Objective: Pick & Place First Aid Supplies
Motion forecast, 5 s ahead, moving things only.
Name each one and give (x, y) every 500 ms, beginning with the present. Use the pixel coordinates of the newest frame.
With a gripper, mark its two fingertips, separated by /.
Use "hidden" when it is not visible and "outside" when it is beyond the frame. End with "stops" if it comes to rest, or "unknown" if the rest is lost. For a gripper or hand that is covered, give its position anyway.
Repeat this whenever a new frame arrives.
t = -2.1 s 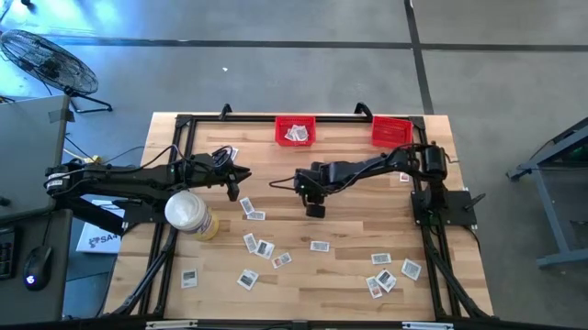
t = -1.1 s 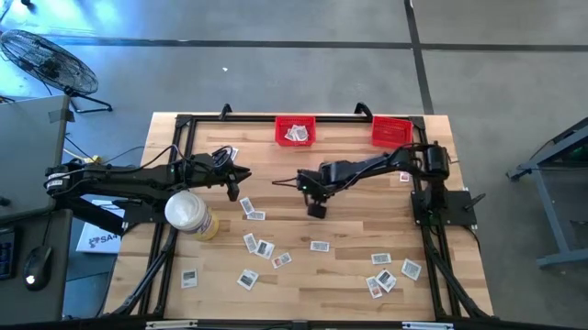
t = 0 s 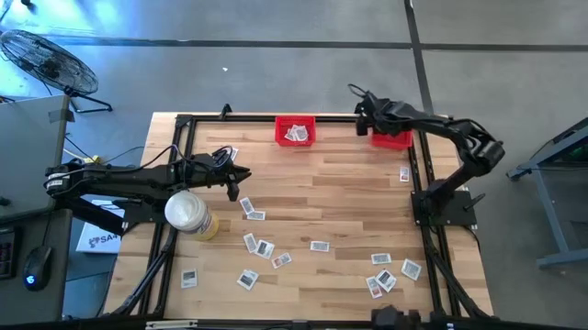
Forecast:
robot's right gripper: (381, 126)/(381, 126) (381, 137)/(384, 137) (384, 138)/(390, 137) (394, 173)/(400, 172) (399, 178)/(407, 180) (387, 179)/(394, 180) (375, 189)/(381, 188) (372, 186)/(378, 184) (375, 187)/(380, 185) (378, 187)/(379, 187) (371, 171)/(371, 171)

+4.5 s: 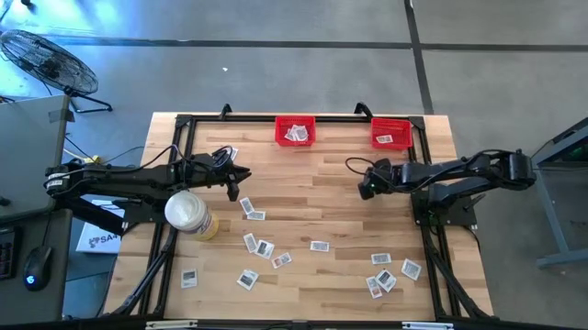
narrow white sachet: (320, 246) (320, 246) (320, 246) (320, 246) (320, 246) (320, 246) (320, 245) (319, 242) (319, 240) (321, 218) (339, 181)
robot's right gripper: (378, 187)/(379, 187) (371, 171)/(371, 171) (382, 138)/(382, 138) (382, 138)/(385, 138) (354, 159)/(360, 156) (328, 225)/(330, 219) (325, 245)/(326, 238) (325, 239)/(326, 234) (328, 232)/(328, 232) (325, 216)/(325, 216) (337, 184)/(337, 184)

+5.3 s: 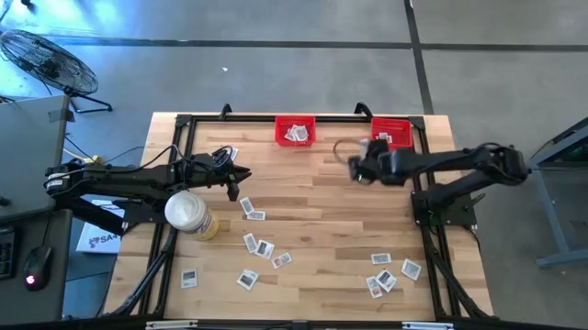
narrow white sachet: (368, 145) hidden hidden (387, 138) stops
robot's right gripper: (372, 151)/(372, 151) (390, 132)/(390, 132) (385, 135)/(389, 135) (358, 187)/(361, 185) (385, 262)/(386, 262) (387, 262)/(388, 262) (369, 262)/(370, 261) (365, 253)/(365, 253) (376, 260)/(376, 260) (356, 232)/(356, 232) (349, 209)/(351, 207)

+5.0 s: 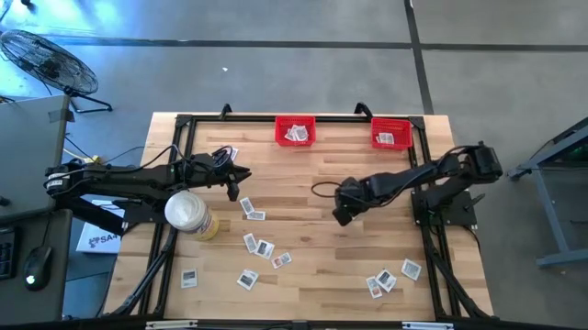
robot's right gripper: (349, 209)/(351, 207) (353, 218)/(357, 215) (355, 215)/(358, 213) (357, 210)/(357, 210) (372, 167)/(372, 167) (384, 136)/(384, 136) (389, 140)/(391, 140) (378, 146)/(385, 145) (362, 229)/(367, 227) (392, 276)/(401, 271) (390, 283)/(407, 273)

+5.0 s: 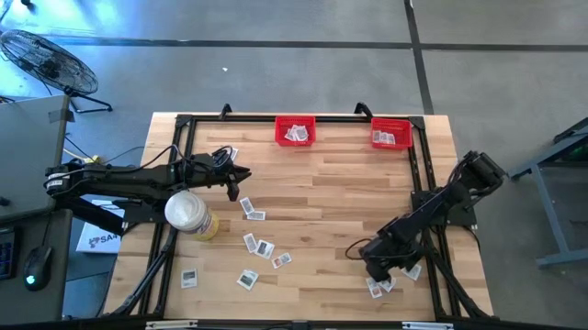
square white wipe packet: (411, 270) (392, 264) hidden hidden hidden hidden hidden hidden (311, 165) (293, 134) (295, 133)
robot's right gripper: (390, 283)/(407, 273) (365, 272)/(382, 266) (333, 237)/(347, 228) (342, 235)/(350, 221) (342, 232)/(345, 221) (346, 229)/(348, 222) (345, 224)/(346, 222) (330, 211)/(330, 211) (306, 168)/(306, 168) (287, 126)/(287, 126) (294, 132)/(296, 129)

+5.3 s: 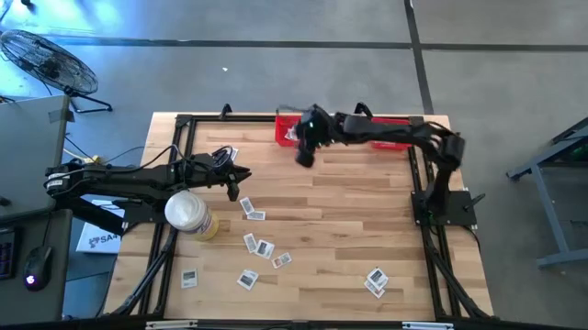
square white wipe packet: (378, 279) (378, 279) (378, 279) (378, 279) (378, 279) (378, 278) hidden (332, 214) hidden hidden hidden
robot's right gripper: (295, 147)/(298, 141) (336, 236)/(339, 229) (378, 278)/(389, 272) (373, 272)/(380, 267) (375, 274)/(381, 269) (379, 269)/(380, 268) (368, 253)/(368, 253) (345, 228)/(345, 228) (317, 172)/(317, 172) (306, 123)/(306, 123) (303, 123)/(303, 123)

